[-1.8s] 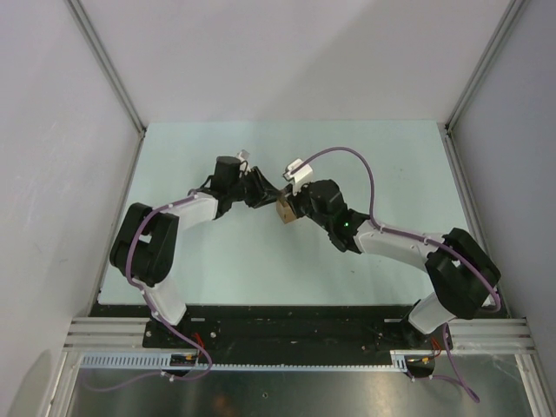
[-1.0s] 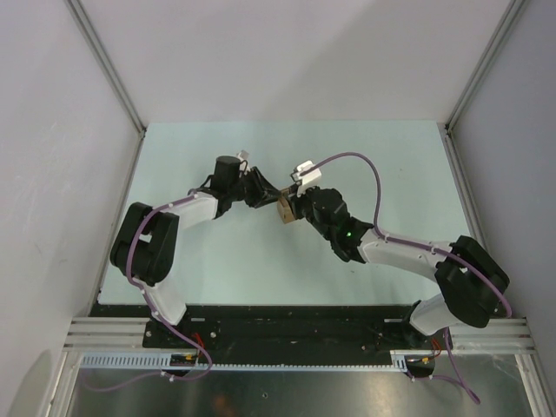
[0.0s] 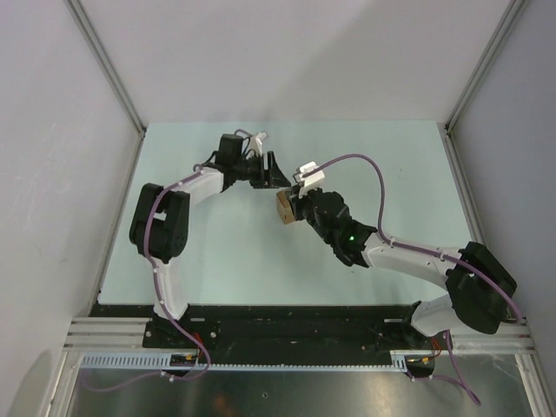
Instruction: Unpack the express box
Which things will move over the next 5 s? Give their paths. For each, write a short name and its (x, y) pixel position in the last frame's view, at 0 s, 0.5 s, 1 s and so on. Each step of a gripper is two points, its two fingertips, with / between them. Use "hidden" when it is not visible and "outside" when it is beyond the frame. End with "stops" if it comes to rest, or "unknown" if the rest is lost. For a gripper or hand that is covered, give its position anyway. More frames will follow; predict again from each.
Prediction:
robot's left gripper: (280, 185)/(291, 184) (285, 192)/(289, 191) (285, 191)/(288, 191) (284, 191)/(288, 191) (285, 191)/(288, 191) (285, 191)/(287, 192) (284, 190)/(287, 190) (284, 189)/(286, 189) (284, 190)/(286, 190) (273, 181)/(279, 181) (263, 190)/(271, 190)
robot's right gripper: (288, 192)/(290, 191) (288, 198)/(290, 197) (284, 198)/(286, 197) (283, 197)/(285, 196) (284, 199)/(285, 198) (287, 203)/(289, 202) (284, 199)/(286, 198) (283, 197)/(285, 196) (290, 189)/(293, 188) (325, 185)/(327, 184) (343, 200)/(344, 200)

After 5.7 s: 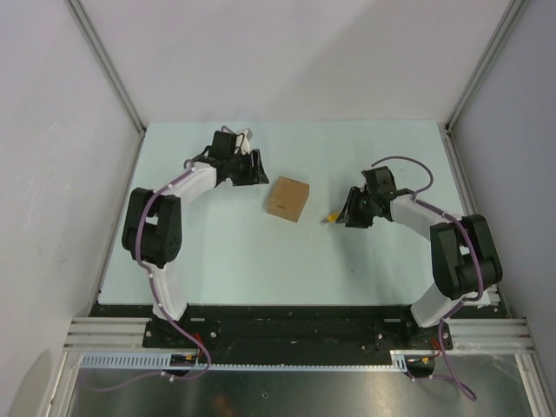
robot's left gripper: (255, 183)/(268, 181) (263, 193)/(272, 191) (274, 208)/(282, 207) (273, 204)/(280, 203) (273, 203)/(278, 201) (271, 200)/(278, 198) (273, 196)/(277, 195) (262, 200)/(265, 199) (260, 203)/(265, 201) (260, 210)/(263, 209) (261, 210)/(262, 210)
robot's right gripper: (338, 221)/(345, 224) (325, 204)/(335, 205) (300, 191)/(306, 191) (293, 199)/(297, 198) (287, 202)/(300, 196) (285, 201)/(298, 194) (286, 200)/(297, 194) (285, 200)/(296, 195) (285, 199)/(298, 194) (281, 200)/(296, 193) (273, 201)/(288, 193)

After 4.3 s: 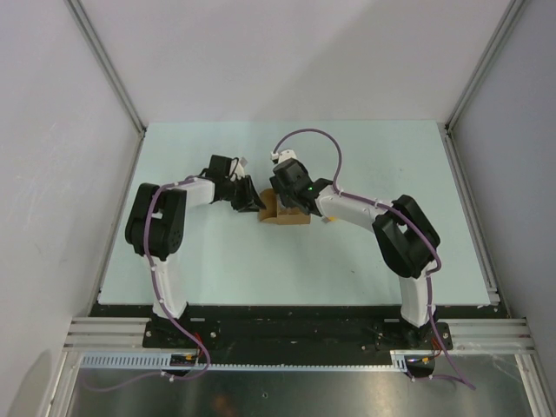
brown cardboard box: (288, 206) (285, 206) (285, 206) (287, 205) (294, 206) (295, 206) (295, 206) (295, 206) (293, 200) (290, 197) (281, 193)
small white packet: hidden hidden hidden hidden hidden (304, 205) (304, 205) (304, 205) (303, 202) (301, 202) (280, 196)
robot's left gripper: (261, 209)/(265, 207) (261, 210)/(262, 210) (262, 210)/(262, 210) (262, 210)/(263, 210) (263, 210)/(263, 210) (262, 211)/(264, 210) (258, 212)/(268, 206) (265, 209)/(265, 209) (261, 193)/(261, 193) (253, 189)/(253, 189) (246, 179)/(246, 179)
robot's right gripper: (284, 199)/(298, 193) (274, 201)/(289, 193) (274, 204)/(290, 196) (281, 203)/(295, 195) (309, 186)/(326, 181) (321, 186)/(338, 183) (309, 186)/(329, 181) (295, 186)/(314, 180) (291, 186)/(309, 180) (292, 190)/(307, 186) (295, 198)/(305, 196)

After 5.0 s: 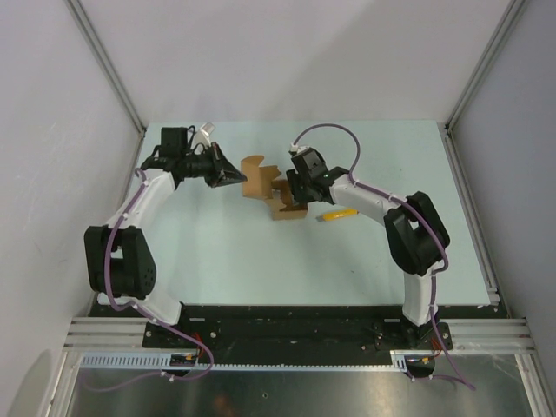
small white packet: (278, 195) (284, 203) (287, 208) hidden hidden hidden hidden (353, 195) stops
robot's left gripper: (246, 178)/(246, 178) (238, 191)/(238, 191) (237, 196)/(237, 196) (237, 196)/(237, 196) (237, 197)/(237, 197) (237, 194)/(237, 194) (234, 184)/(234, 184) (232, 180)/(234, 178) (227, 176)/(237, 169) (205, 168)/(224, 158) (194, 190)/(216, 181)
robot's right gripper: (294, 199)/(304, 197) (285, 189)/(299, 187) (280, 196)/(293, 193) (286, 212)/(297, 209) (290, 212)/(295, 211) (291, 205)/(294, 205) (312, 159)/(315, 160) (353, 185)/(355, 186) (348, 186)/(361, 189) (352, 166)/(380, 175) (370, 169)/(401, 182)

